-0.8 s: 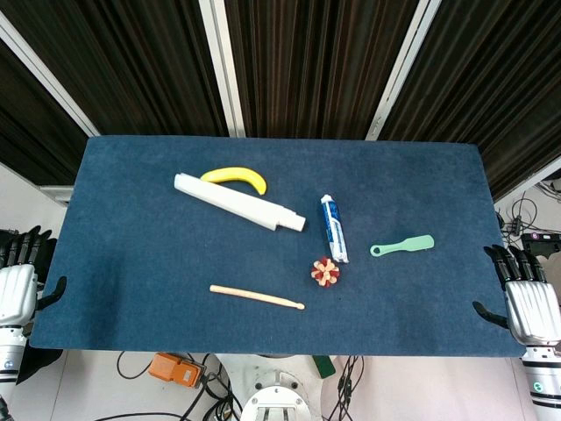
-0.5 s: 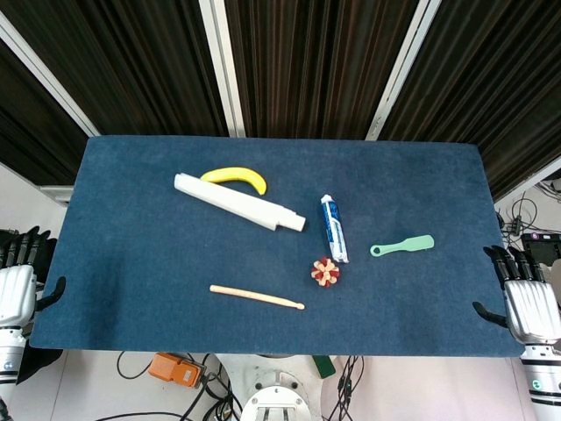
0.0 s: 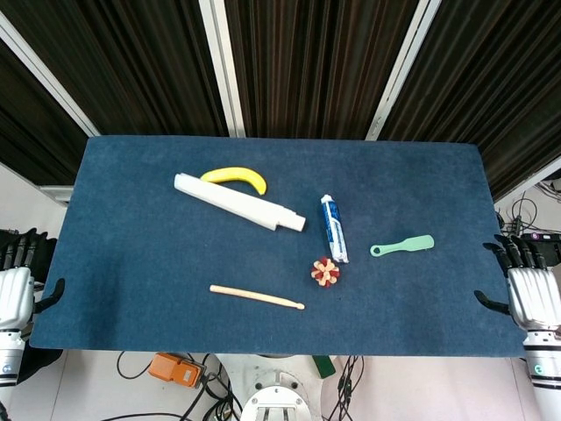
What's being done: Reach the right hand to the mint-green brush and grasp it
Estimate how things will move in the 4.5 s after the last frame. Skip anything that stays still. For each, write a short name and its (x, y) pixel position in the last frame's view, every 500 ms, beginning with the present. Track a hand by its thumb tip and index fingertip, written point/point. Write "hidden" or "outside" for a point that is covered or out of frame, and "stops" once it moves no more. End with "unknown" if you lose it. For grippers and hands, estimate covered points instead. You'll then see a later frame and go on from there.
mint-green brush: (403, 246) (403, 246) (403, 246) (403, 246) (403, 246) (403, 246) (403, 245) (401, 242) (385, 223) (365, 199)
right robot hand: (476, 292)/(484, 245) (430, 246)/(424, 218) (413, 249)/(407, 229) (401, 251)/(396, 236) (399, 251)/(395, 239) (398, 251)/(394, 239) (397, 251)/(394, 240) (395, 248)/(391, 238) (378, 229)/(374, 218) (357, 206)/(352, 194)

